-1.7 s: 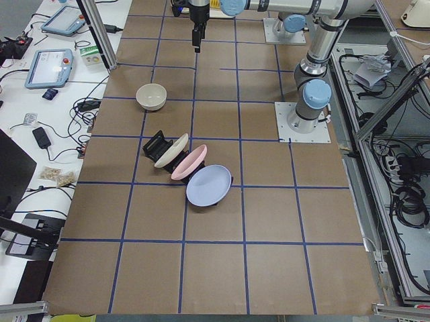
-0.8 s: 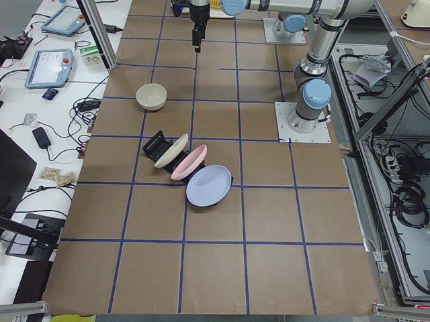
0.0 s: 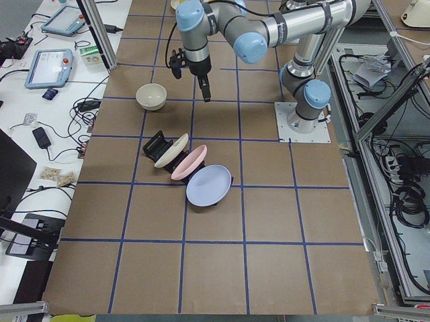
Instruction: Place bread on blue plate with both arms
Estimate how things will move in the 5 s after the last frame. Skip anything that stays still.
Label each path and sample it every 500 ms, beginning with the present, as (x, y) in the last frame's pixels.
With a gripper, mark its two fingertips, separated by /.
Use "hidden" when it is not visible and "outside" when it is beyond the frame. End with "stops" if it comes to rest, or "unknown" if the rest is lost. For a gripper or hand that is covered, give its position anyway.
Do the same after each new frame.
blue plate: (209, 185) (209, 185) (209, 185) (209, 185) (209, 185) (209, 185) (210, 185) (213, 186) (217, 187) (218, 173) (209, 147)
robot's left gripper: (208, 103)/(204, 87) (227, 150)/(215, 132) (229, 179)/(214, 163) (232, 194)/(214, 181) (230, 208)/(212, 197) (230, 207)/(213, 196) (227, 204)/(218, 198) (223, 200)/(223, 200) (228, 198)/(228, 198) (233, 183)/(233, 183) (224, 146)/(224, 146)
robot's right gripper: outside outside outside outside outside outside outside (216, 8)/(219, 1) stops

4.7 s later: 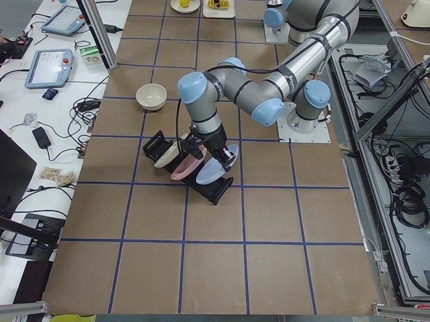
blue plate: (217, 164) (203, 133) (190, 102) (176, 71) (186, 67) (198, 65) (199, 67) stops
yellow ridged bread: (218, 4) hidden hidden hidden hidden (204, 1) hidden hidden hidden (202, 54) (202, 59)
robot's left gripper: (227, 169)/(227, 169) (223, 127)/(223, 127) (210, 94)/(210, 94) (184, 81)/(184, 81) (188, 68)/(188, 68) (203, 72)/(203, 72) (206, 74)/(203, 69) (197, 82)/(190, 68) (189, 89)/(183, 75) (195, 82)/(190, 68) (201, 63)/(198, 49)
robot's right gripper: (219, 9)/(221, 1) (219, 10)/(221, 4) (217, 5)/(218, 3) outside outside (203, 5)/(203, 4) (202, 14)/(202, 13) (203, 25)/(203, 24) (205, 44)/(205, 43) (202, 57)/(202, 56) (202, 63)/(203, 61)

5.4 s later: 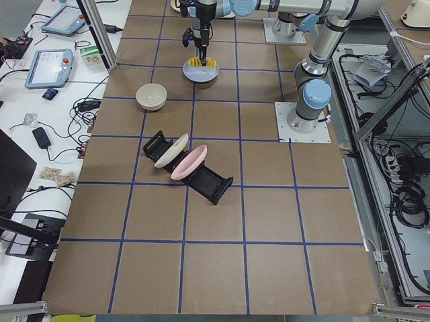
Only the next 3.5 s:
robot's right gripper: (205, 67)/(205, 65) (205, 69)/(205, 64) (201, 66)/(202, 56) (194, 39)/(194, 29) (199, 7)/outside outside outside outside

